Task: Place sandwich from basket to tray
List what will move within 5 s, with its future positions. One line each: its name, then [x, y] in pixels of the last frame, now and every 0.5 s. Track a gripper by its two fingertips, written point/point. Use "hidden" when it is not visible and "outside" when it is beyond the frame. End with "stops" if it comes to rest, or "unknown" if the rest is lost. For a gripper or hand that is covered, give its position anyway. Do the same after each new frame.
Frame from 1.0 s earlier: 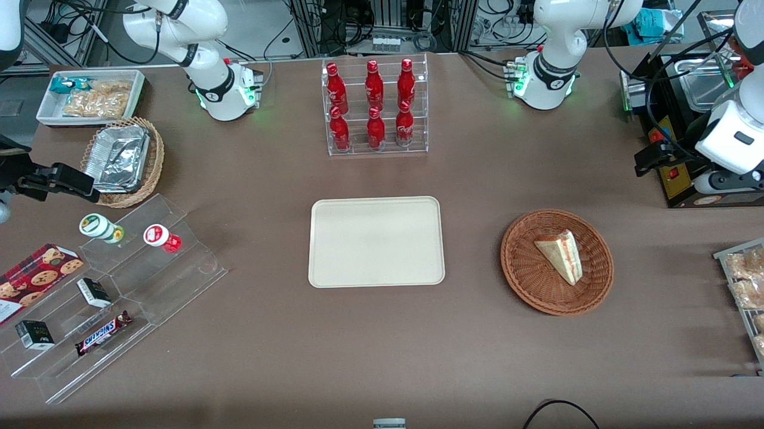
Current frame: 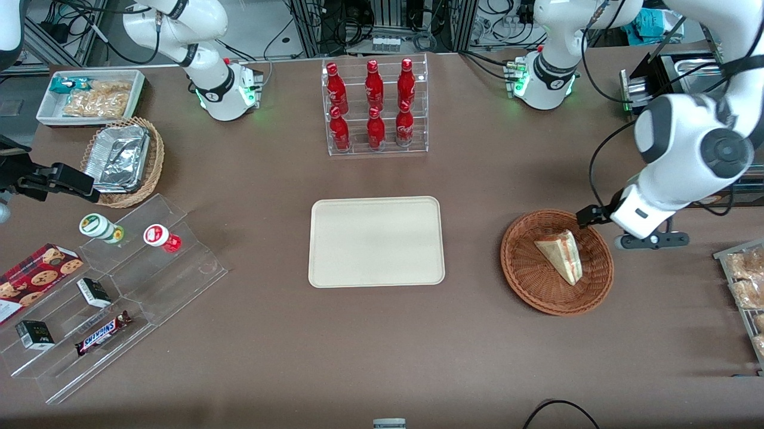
wrapped triangular sandwich: [562, 255] [562, 255] [562, 255] [546, 254] [500, 252] [453, 250] [411, 247] [386, 241] [375, 236] stops
gripper: [581, 226]/[619, 223] [565, 245]/[594, 231] [553, 258]/[574, 237] [554, 254]/[563, 244] [542, 240]/[548, 238] [475, 239]/[480, 238] [404, 232]/[410, 231] [382, 230]/[387, 229] [372, 223]/[377, 222] [356, 225]/[382, 221] [387, 228]/[421, 218]

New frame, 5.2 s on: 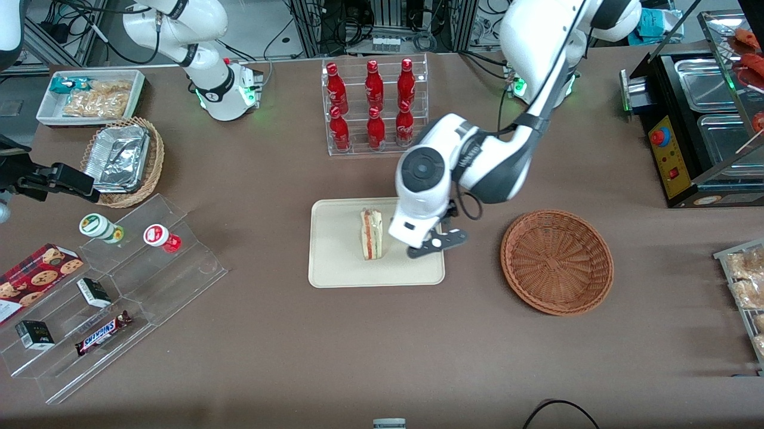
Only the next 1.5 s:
gripper: [407, 232]/[441, 221] [479, 231]/[516, 223] [541, 194]/[582, 189] [588, 171]/[632, 174]

